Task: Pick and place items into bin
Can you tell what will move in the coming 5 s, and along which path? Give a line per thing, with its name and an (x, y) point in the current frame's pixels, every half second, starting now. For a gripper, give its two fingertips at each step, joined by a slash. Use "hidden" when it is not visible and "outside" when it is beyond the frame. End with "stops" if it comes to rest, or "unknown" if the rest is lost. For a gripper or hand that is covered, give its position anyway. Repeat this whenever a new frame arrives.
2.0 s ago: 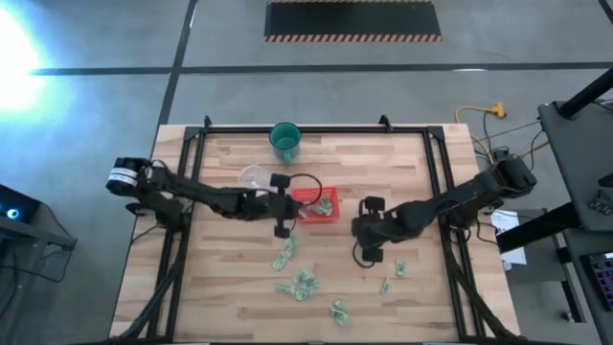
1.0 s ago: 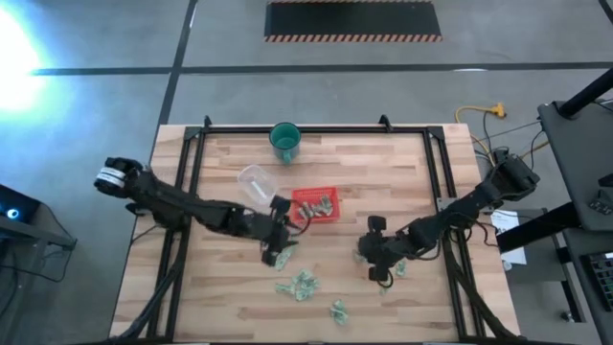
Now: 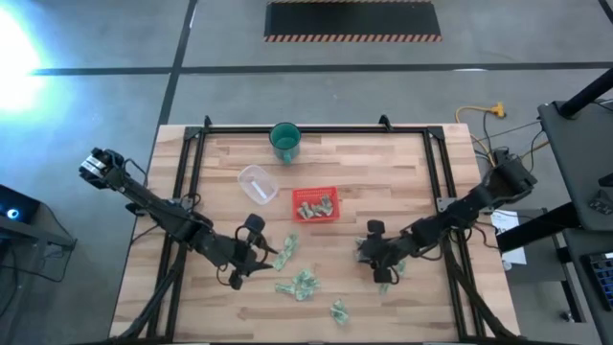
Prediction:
crumpled green paper: (362, 256) (360, 256) (350, 245) (333, 218) (326, 199) (324, 203) stops
robot's right gripper: (359, 260)/(358, 251) (356, 258)/(355, 256) (344, 253)/(344, 253) (324, 211)/(324, 211) (323, 195)/(323, 195) (321, 200)/(323, 193) (330, 219)/(330, 209) (336, 228)/(336, 219) stops

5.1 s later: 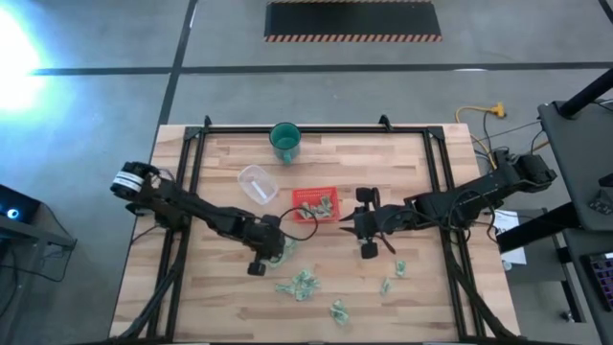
crumpled green paper: (279, 258) (288, 237) (297, 217) (306, 196) stops
crumpled green paper: hidden hidden hidden (365, 242) hidden hidden hidden (339, 205) (333, 205) (324, 204) (314, 204)
robot's left gripper: (278, 255)/(278, 255) (296, 220)/(296, 220) (308, 194)/(308, 194) (307, 193)/(309, 200) (294, 207)/(295, 218) (277, 214)/(277, 226) (276, 215)/(276, 226) (276, 215)/(276, 226) (274, 218)/(274, 229) (274, 220)/(274, 231) (277, 230)/(275, 241)
robot's right gripper: (340, 227)/(339, 222) (346, 227)/(346, 223) (347, 227)/(347, 223) (355, 230)/(356, 225) (359, 243)/(360, 233) (359, 246)/(360, 237) (360, 239)/(360, 239) (343, 218)/(343, 218) (323, 194)/(323, 194) (318, 194)/(318, 193) (319, 201)/(320, 192)

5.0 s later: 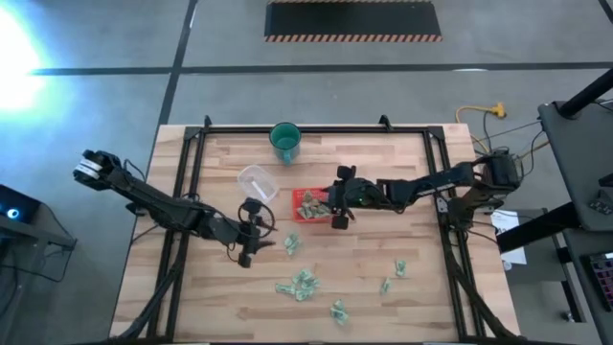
crumpled green paper: (290, 241) (290, 241) (290, 241) (290, 241) (290, 241) (290, 240) (291, 238) (291, 233) (299, 218) (311, 204) (313, 208)
robot's left gripper: (277, 230)/(275, 241) (280, 244)/(278, 254) (284, 237)/(283, 246) (287, 238)/(285, 248) (288, 238)/(286, 247) (287, 239)/(286, 242) (287, 237)/(287, 237) (285, 238)/(285, 238) (295, 217)/(295, 217) (304, 208)/(304, 208) (305, 205)/(304, 212)
robot's right gripper: (319, 201)/(320, 192) (333, 215)/(333, 206) (336, 220)/(337, 211) (337, 220)/(337, 211) (337, 219)/(337, 212) (337, 219)/(337, 213) (338, 218)/(338, 214) (338, 218)/(338, 214) (339, 218)/(339, 214) (340, 219)/(340, 214) (343, 223)/(343, 219)

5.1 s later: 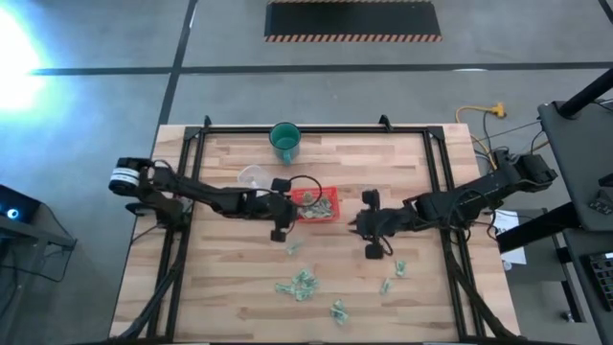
crumpled green paper: (400, 268) (400, 268) hidden hidden hidden hidden hidden hidden hidden (327, 200) (323, 201)
robot's left gripper: (301, 207)/(300, 215) (295, 214)/(294, 222) (295, 214)/(294, 222) (295, 214)/(294, 222) (295, 214)/(294, 222) (295, 214)/(294, 222) (295, 214)/(294, 222) (295, 214)/(294, 222) (295, 214)/(294, 222) (289, 214)/(288, 223) (288, 214)/(288, 223)
robot's right gripper: (349, 231)/(349, 227) (381, 253)/(382, 249) (395, 266)/(396, 262) (397, 264)/(401, 255) (397, 270)/(403, 261) (399, 271)/(403, 264) (397, 263)/(397, 263) (372, 241)/(372, 240) (343, 203)/(343, 203) (327, 198)/(327, 197) (327, 199)/(328, 196)

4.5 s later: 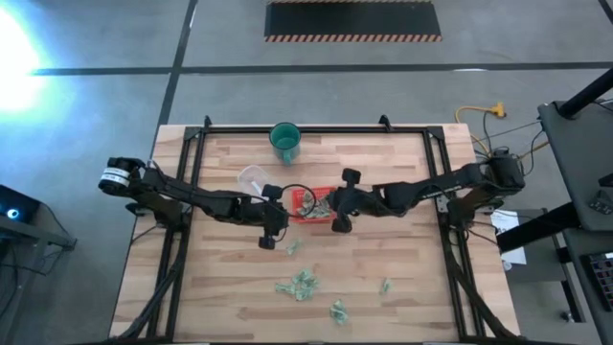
crumpled green paper: (293, 247) (293, 247) (293, 247) (293, 247) (293, 247) hidden hidden hidden hidden (299, 224) (307, 209)
robot's left gripper: (289, 214)/(288, 223) (288, 214)/(288, 223) (286, 231)/(286, 239) (285, 242)/(284, 250) (290, 245)/(289, 253) (292, 248)/(291, 256) (292, 247)/(291, 254) (290, 249)/(290, 250) (289, 248)/(289, 248) (295, 236)/(295, 236) (306, 211)/(306, 211)
robot's right gripper: (327, 198)/(327, 197) (327, 199)/(328, 196) (328, 200)/(330, 191) (338, 211)/(340, 202) (343, 220)/(344, 212) stops

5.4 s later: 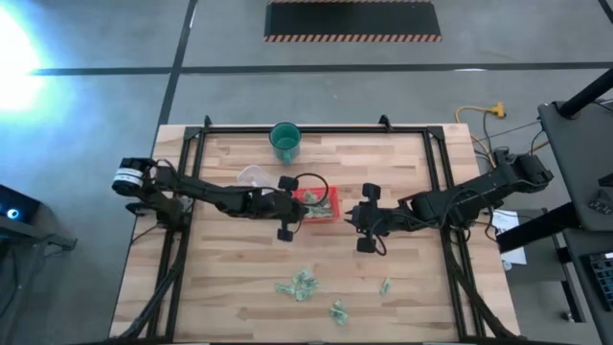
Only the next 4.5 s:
robot's left gripper: (308, 208)/(308, 209) (304, 203)/(303, 210) (295, 214)/(294, 222) (291, 214)/(291, 222) stops
robot's right gripper: (345, 219)/(346, 215) (350, 233)/(350, 228) (372, 275)/(371, 271) (381, 290)/(381, 286) (381, 295)/(380, 291) (385, 293)/(384, 288) (384, 294)/(384, 282) (384, 293)/(384, 281) (384, 292)/(384, 283) (384, 285)/(384, 285)

